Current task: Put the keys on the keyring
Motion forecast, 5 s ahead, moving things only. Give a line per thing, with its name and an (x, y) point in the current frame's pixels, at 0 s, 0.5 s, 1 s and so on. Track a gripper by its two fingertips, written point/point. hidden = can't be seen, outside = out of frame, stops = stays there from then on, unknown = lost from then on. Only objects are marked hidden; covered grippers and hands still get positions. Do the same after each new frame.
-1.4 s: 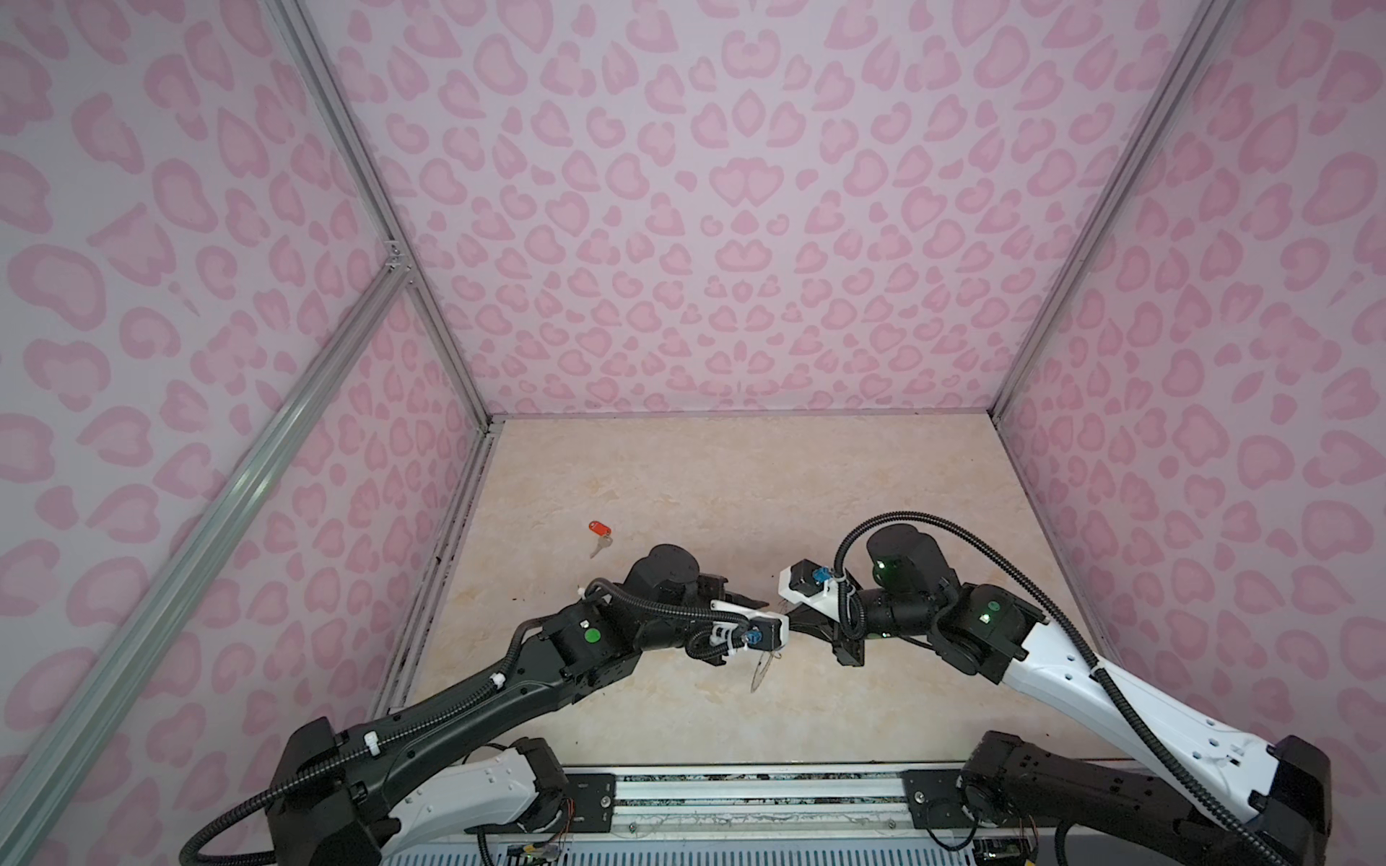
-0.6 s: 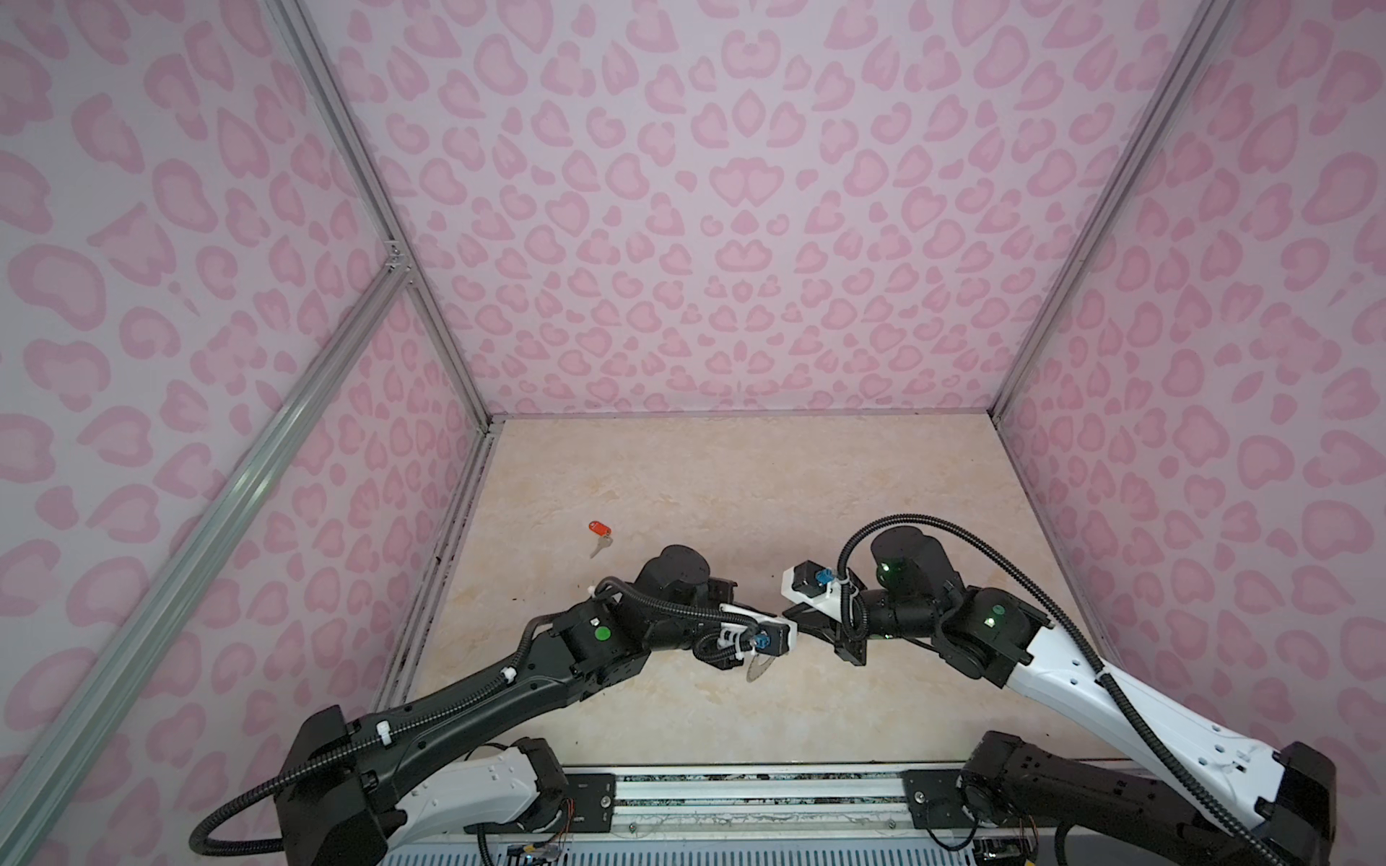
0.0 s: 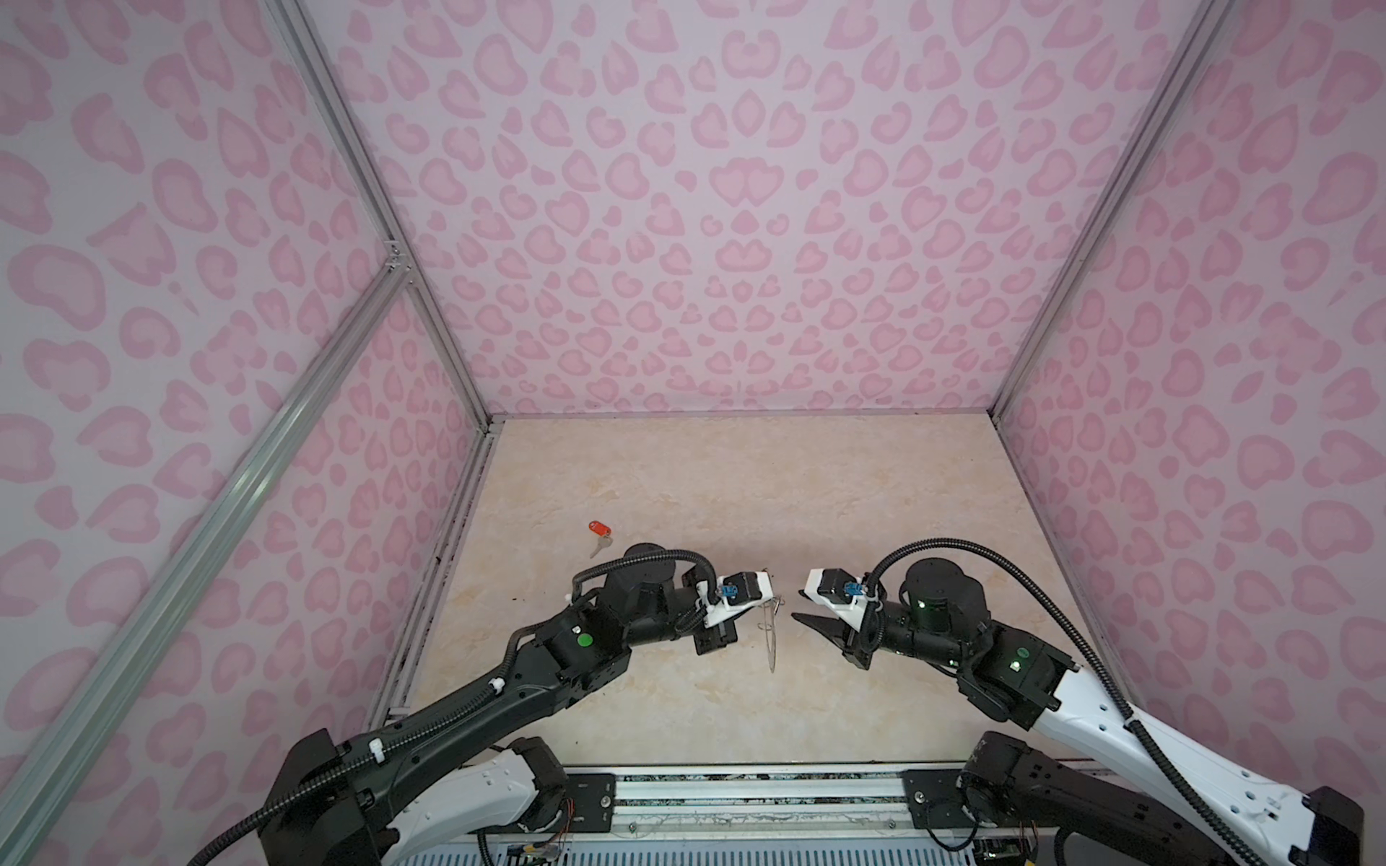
large flat metal keyring: (771, 619) (772, 616) (773, 612) (773, 613) (776, 618) (779, 624) (778, 626) (774, 622) (770, 607) (766, 591) (761, 582)
blue-headed key: (775, 611) (774, 608) (774, 605) (776, 605) hidden hidden hidden hidden (775, 587) (775, 577) (771, 568)
robot's left gripper: (767, 596)/(767, 597) (771, 584)/(772, 585) (773, 585)/(773, 586) (775, 591)/(775, 592) (769, 568)/(774, 592) (770, 583)/(772, 603) (774, 590)/(775, 598) (778, 595)/(778, 596) (770, 575)/(771, 576) (769, 562)/(769, 562) (765, 551)/(765, 552)
robot's right gripper: (794, 614)/(800, 595) (795, 589)/(800, 576) (783, 593)/(786, 579) (783, 592)/(784, 588) (784, 592)/(784, 591) (781, 599)/(781, 598) (781, 602)/(781, 601) (783, 610)/(785, 596) (791, 602)/(797, 579) (774, 592)/(783, 570) (770, 567)/(780, 553)

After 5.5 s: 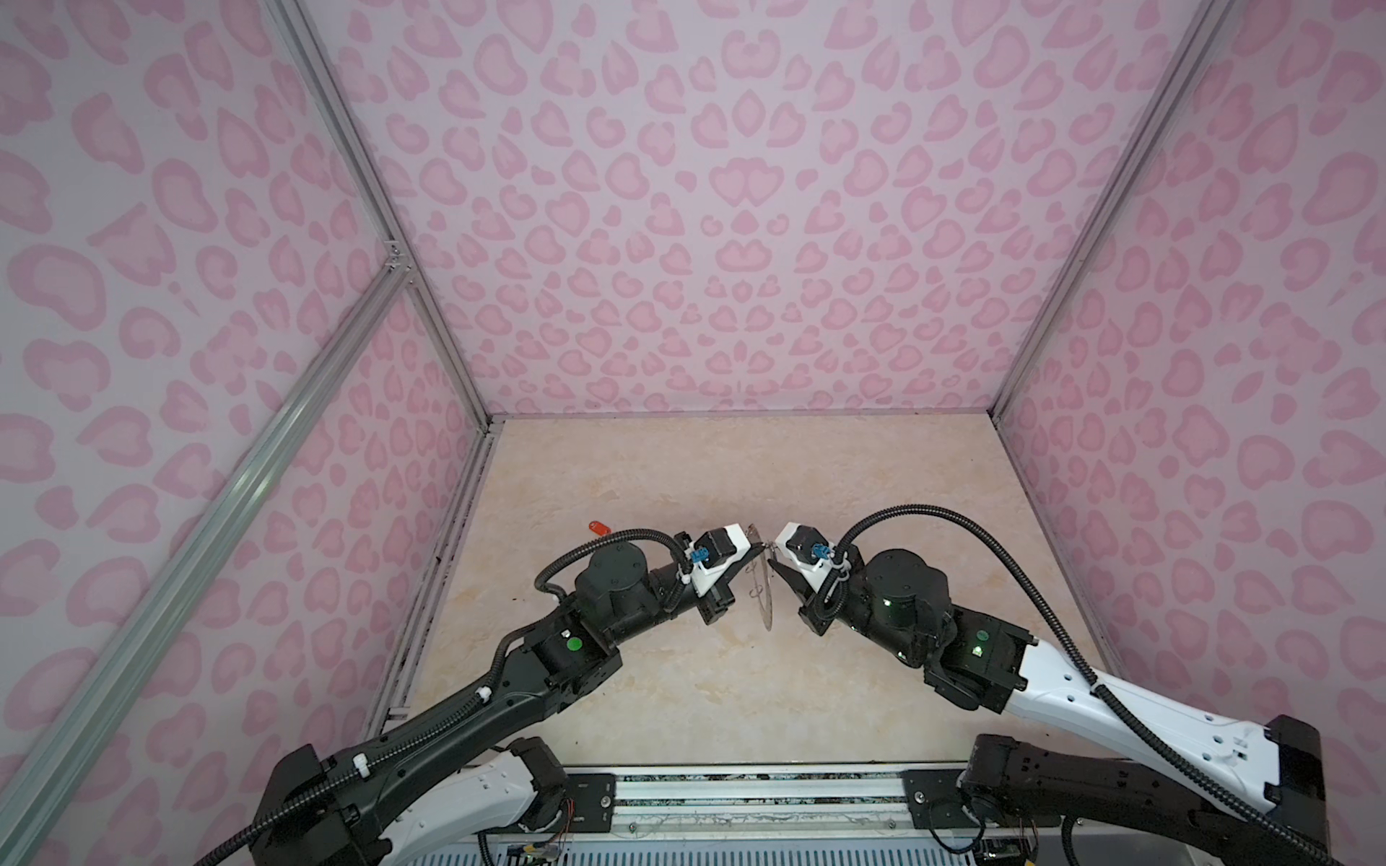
large flat metal keyring: (758, 578) (759, 573) (762, 572) (763, 572) (760, 580) (768, 596) (769, 598) (772, 603) (773, 606) (775, 619) (775, 619)
blue-headed key: (769, 563) (769, 560) (769, 559) (766, 559) (768, 566) (775, 581) (777, 586) (778, 592) (779, 597) (786, 602) hidden
robot's left gripper: (763, 546)/(763, 547) (761, 545)/(762, 546) (759, 543)/(760, 544) (759, 544)/(760, 545) (762, 552)/(762, 552) (770, 565)/(770, 567) (773, 574)/(773, 575) (774, 579)/(774, 580) (775, 583)/(776, 584) (764, 559)/(770, 579) (773, 576)/(775, 591)
robot's right gripper: (770, 561)/(779, 550) (763, 558)/(768, 551) (767, 554)/(768, 553) (769, 560)/(770, 559) (799, 563)/(809, 549) (791, 581)/(795, 568) (781, 587)/(784, 576) (786, 582)/(789, 570) (782, 584)/(782, 581) (785, 589)/(785, 588) (785, 596)/(785, 595)

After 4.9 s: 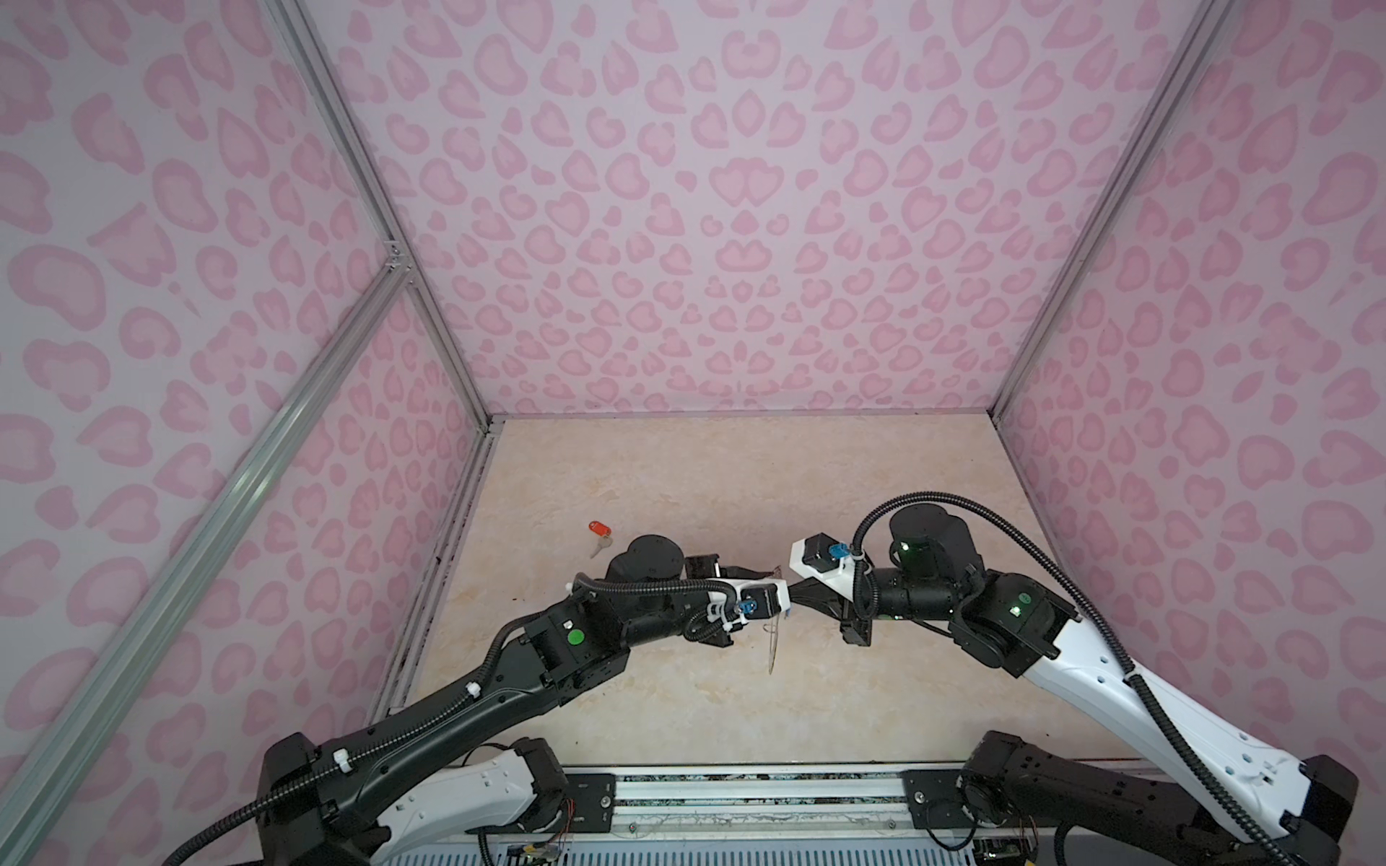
large flat metal keyring: (775, 619) (774, 621) (773, 618) (773, 609) (775, 609) (775, 610) (775, 603) (772, 595) (754, 594) (765, 606) (771, 611)
robot's left gripper: (771, 574)/(774, 591) (776, 579)/(778, 592) (779, 593)/(780, 594) (770, 580)/(770, 581) (772, 576)/(773, 577) (773, 578)/(773, 578) (773, 575)/(774, 575) (773, 567)/(774, 568) (768, 560)/(768, 561) (771, 572)/(772, 573) (775, 584)/(776, 585)
robot's right gripper: (785, 595)/(785, 594) (783, 598)/(784, 597) (785, 603)/(787, 591) (799, 592)/(804, 576) (793, 581)/(798, 568) (787, 579)/(790, 569) (786, 577)/(786, 575) (786, 579)/(786, 577) (772, 589)/(772, 588) (794, 578)/(800, 562) (785, 592)/(789, 577)

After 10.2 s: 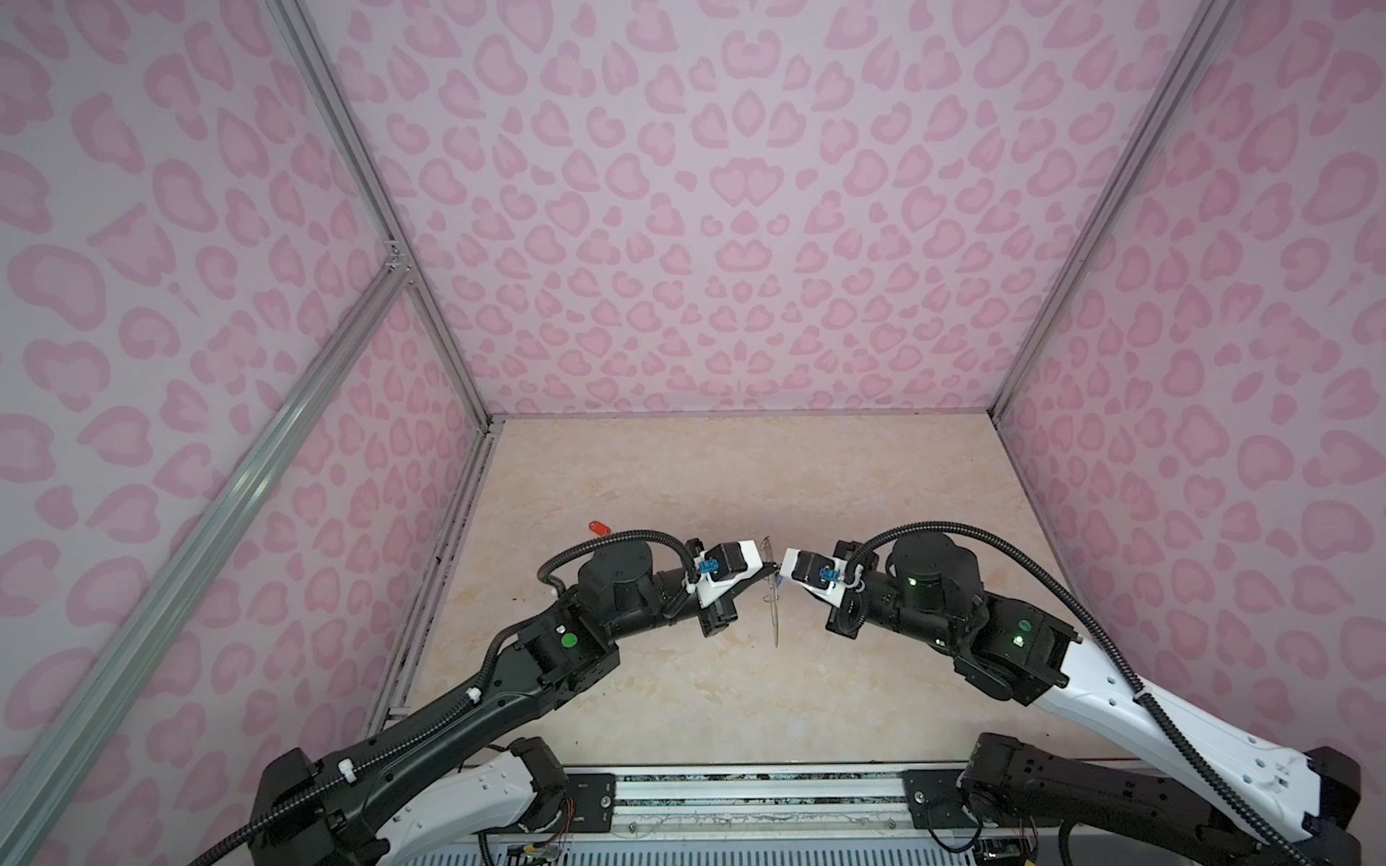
robot's right gripper: (782, 570)/(783, 569) (780, 567)/(780, 566) (774, 564)/(774, 563) (775, 582)/(784, 562) (786, 577)/(795, 559) (767, 589)/(781, 560) (767, 582)/(777, 564) (765, 589)/(773, 569) (780, 586)/(789, 564) (772, 591)/(779, 569) (769, 595)/(772, 580)

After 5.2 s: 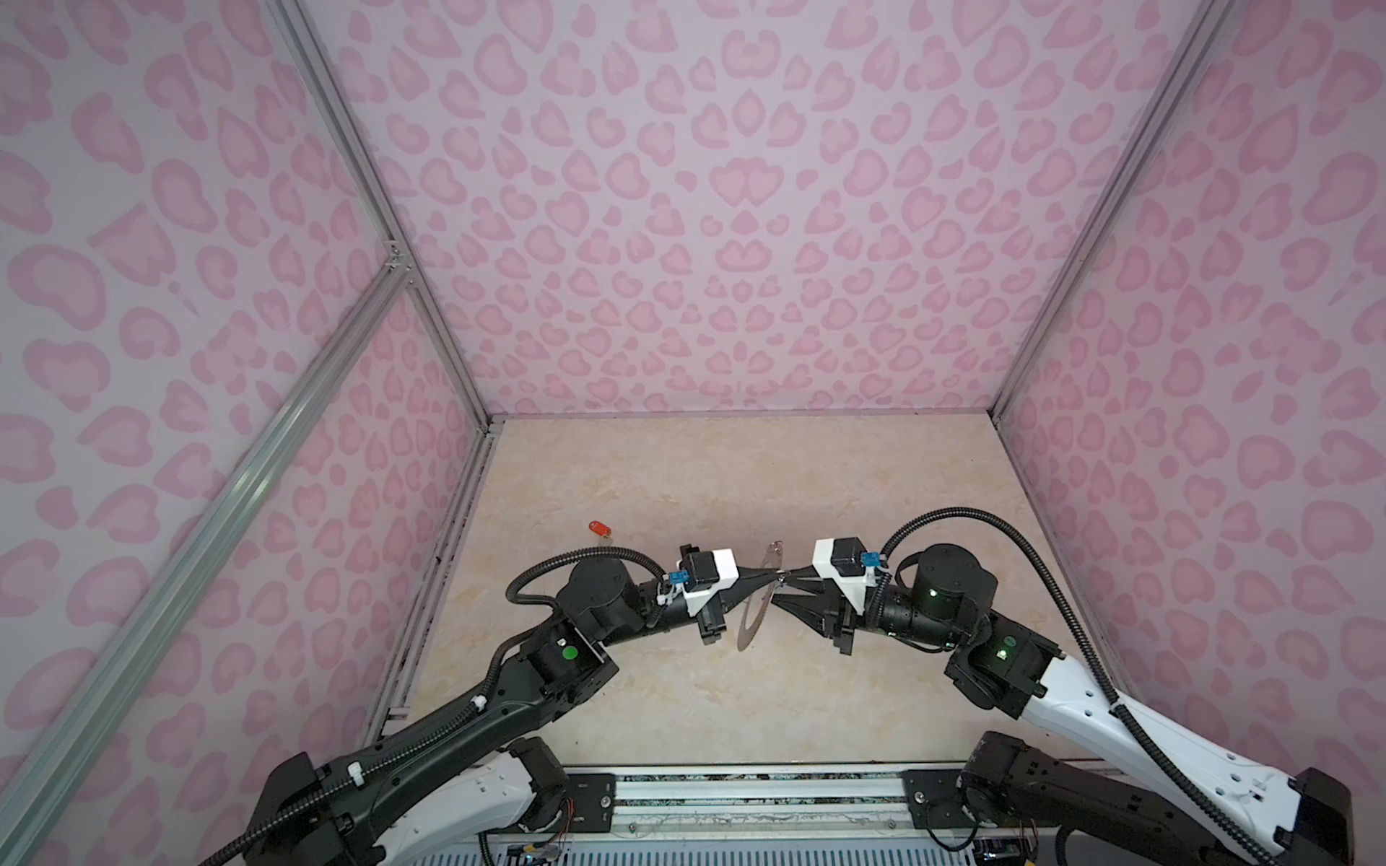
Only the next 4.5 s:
blue-headed key: (775, 589) (782, 594) (788, 595) (788, 600) (790, 600) (798, 596) (803, 592) (803, 590) stops
robot's right gripper: (769, 596)/(774, 578) (774, 606)/(780, 579) (792, 617)/(798, 585) (787, 615)/(791, 585) (776, 609)/(778, 588) (780, 605)/(781, 593) (785, 599)/(785, 597) (790, 598)/(790, 597) (794, 592)/(794, 590) (792, 586)/(792, 584)

